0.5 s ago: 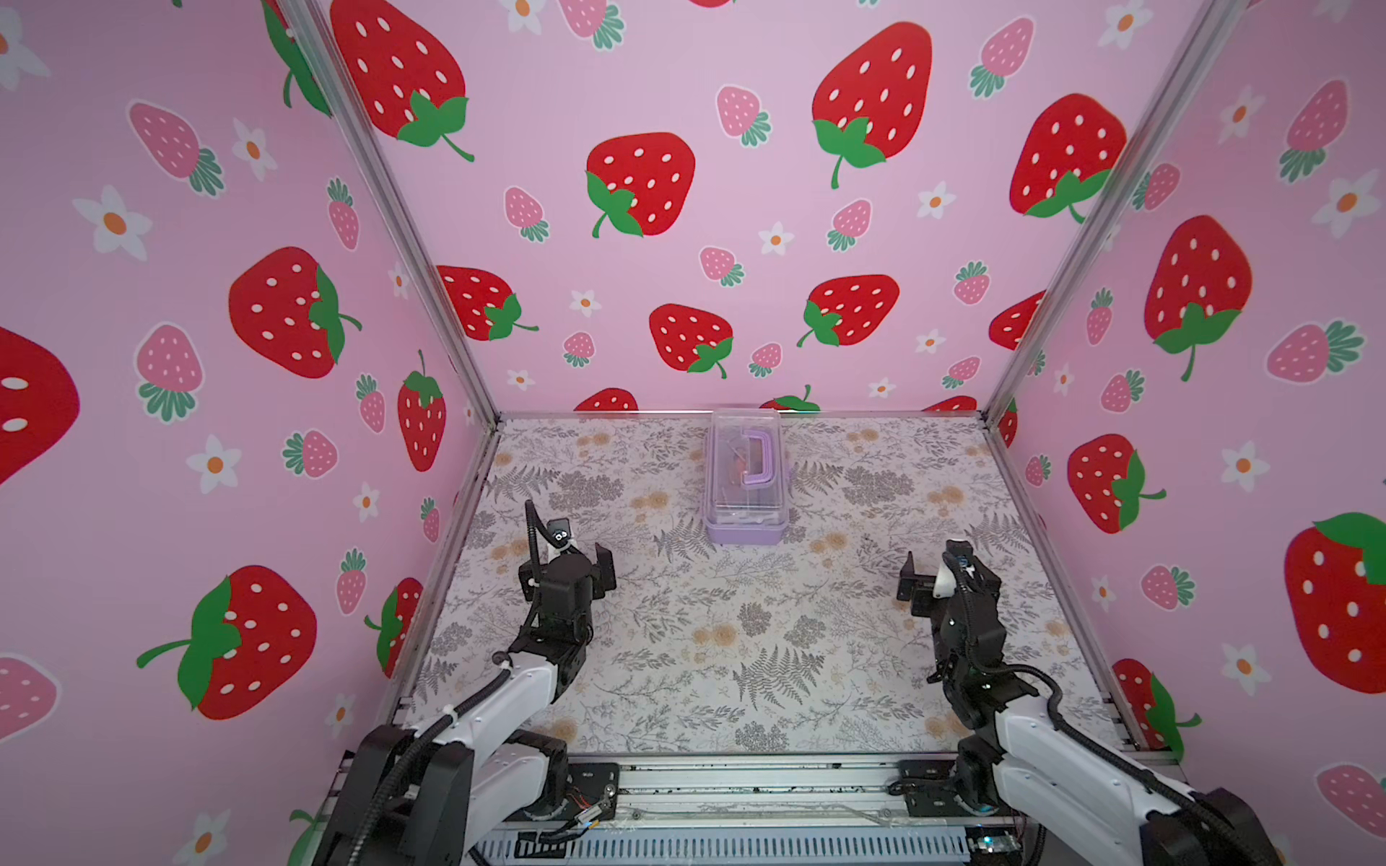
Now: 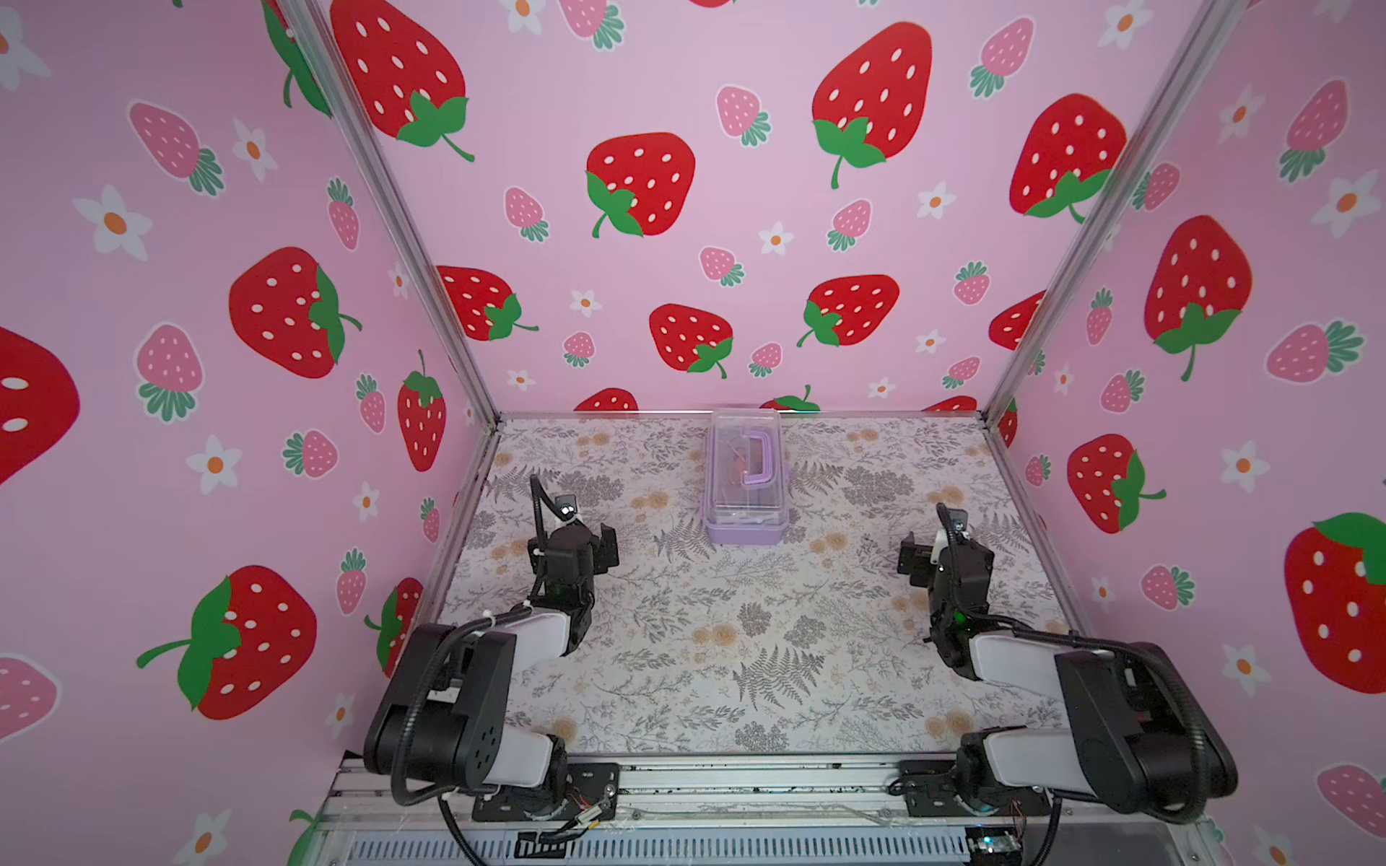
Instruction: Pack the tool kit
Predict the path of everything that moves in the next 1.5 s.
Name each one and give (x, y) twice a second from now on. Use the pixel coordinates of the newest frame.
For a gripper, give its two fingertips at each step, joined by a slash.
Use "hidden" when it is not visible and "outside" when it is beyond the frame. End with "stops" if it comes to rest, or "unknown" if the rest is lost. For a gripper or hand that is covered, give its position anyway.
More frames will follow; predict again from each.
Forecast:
right gripper: (905, 539)/(966, 541) (933, 520)/(992, 530) stops

